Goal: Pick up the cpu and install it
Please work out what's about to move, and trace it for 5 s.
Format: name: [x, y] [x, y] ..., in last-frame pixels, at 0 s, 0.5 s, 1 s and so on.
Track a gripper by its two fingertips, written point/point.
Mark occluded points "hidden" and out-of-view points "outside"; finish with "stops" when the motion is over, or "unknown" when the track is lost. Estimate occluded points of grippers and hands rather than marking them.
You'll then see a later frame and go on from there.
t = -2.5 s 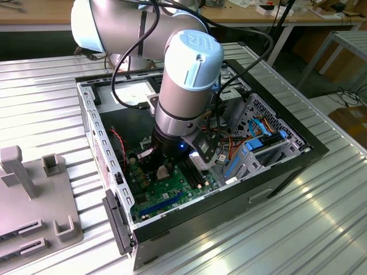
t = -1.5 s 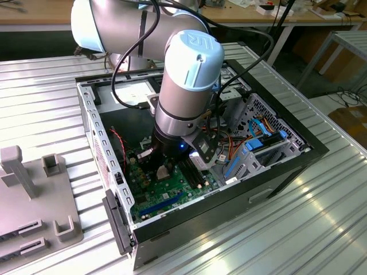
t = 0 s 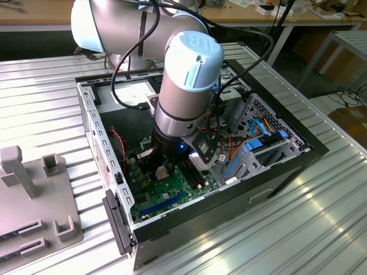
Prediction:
gripper: [168, 171]/[154, 176] [170, 171]/[153, 176] [170, 170]/[153, 176] [170, 169]/[153, 175] [170, 168]/[153, 174] [168, 168]/[156, 172] [163, 169]/[161, 170] stops

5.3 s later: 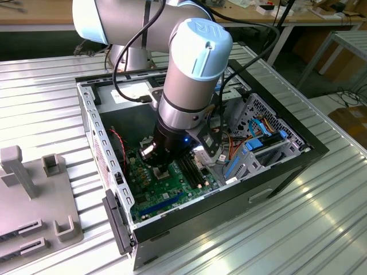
gripper: [162, 170]/[162, 170] [163, 168]/[163, 168] [163, 161]/[163, 161] [163, 156]/[163, 156] [163, 155]/[163, 155] [163, 155]/[163, 155] [166, 154]/[166, 154] [170, 152]/[169, 152] [172, 149]/[172, 149] [174, 146]/[174, 146] [175, 145]/[174, 145]

